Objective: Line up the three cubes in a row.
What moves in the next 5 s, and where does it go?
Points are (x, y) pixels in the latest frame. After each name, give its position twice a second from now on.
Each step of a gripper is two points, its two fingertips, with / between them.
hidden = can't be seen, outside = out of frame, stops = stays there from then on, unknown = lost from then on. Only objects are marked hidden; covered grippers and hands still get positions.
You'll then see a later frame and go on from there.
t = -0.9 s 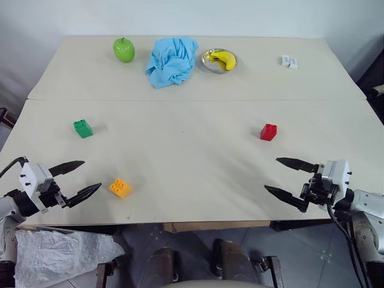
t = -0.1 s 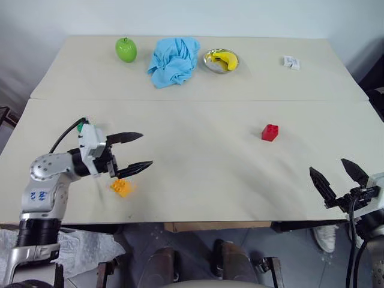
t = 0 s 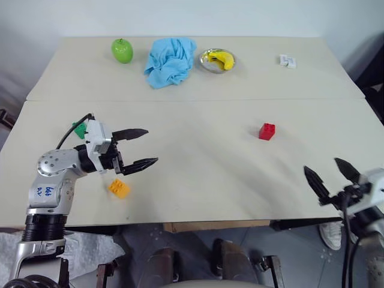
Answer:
red toy cube: (267, 131) (270, 131) (263, 134) (247, 139) (232, 144) (229, 154) (230, 154) (235, 155) stops
left gripper: (149, 131)/(158, 158) (153, 136)/(162, 161) (152, 137)/(161, 162) (150, 136)/(159, 162) (147, 136)/(156, 163) (144, 139)/(153, 166) (90, 139)/(111, 160) (23, 186)/(55, 185) (46, 157)/(75, 156) (70, 128)/(95, 126) (77, 121)/(93, 119)
right gripper: (334, 158)/(304, 166) (291, 127)/(264, 129) (271, 123)/(250, 126) (252, 129)/(240, 137) (234, 135)/(229, 147) (227, 145)/(227, 157) (232, 124)/(235, 154) (223, 145)/(220, 178) (219, 144)/(216, 177) (216, 144)/(211, 176) (212, 142)/(208, 174)

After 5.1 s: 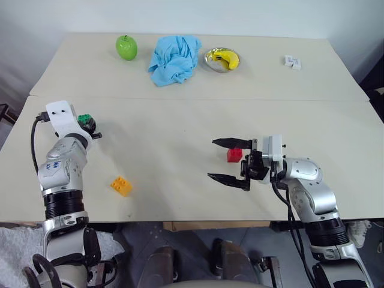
green toy cube: (85, 123) (166, 128) (199, 148) (198, 152) (196, 152) (193, 152) (196, 152) (196, 152) (200, 152) (195, 153) (196, 152)
orange toy cube: (121, 186) (125, 184) (126, 184) (125, 184) (122, 186) (119, 188) (122, 187) (122, 187) (136, 152) (164, 150) (164, 152)
left gripper: (78, 121)/(92, 119) (164, 118)/(170, 133) (201, 140)/(202, 152) (201, 143)/(202, 157) (139, 151)/(148, 170) (62, 162)/(81, 181) (89, 178)/(108, 199) (119, 176)/(133, 191) (133, 146)/(141, 160) (164, 143)/(167, 157) (160, 142)/(161, 160)
right gripper: (212, 142)/(207, 174) (269, 145)/(259, 176) (278, 155)/(266, 185) (272, 158)/(259, 187) (244, 157)/(238, 189) (211, 155)/(213, 191) (214, 157)/(215, 193) (220, 158)/(220, 192) (236, 152)/(230, 185) (249, 154)/(240, 185) (254, 155)/(244, 186)

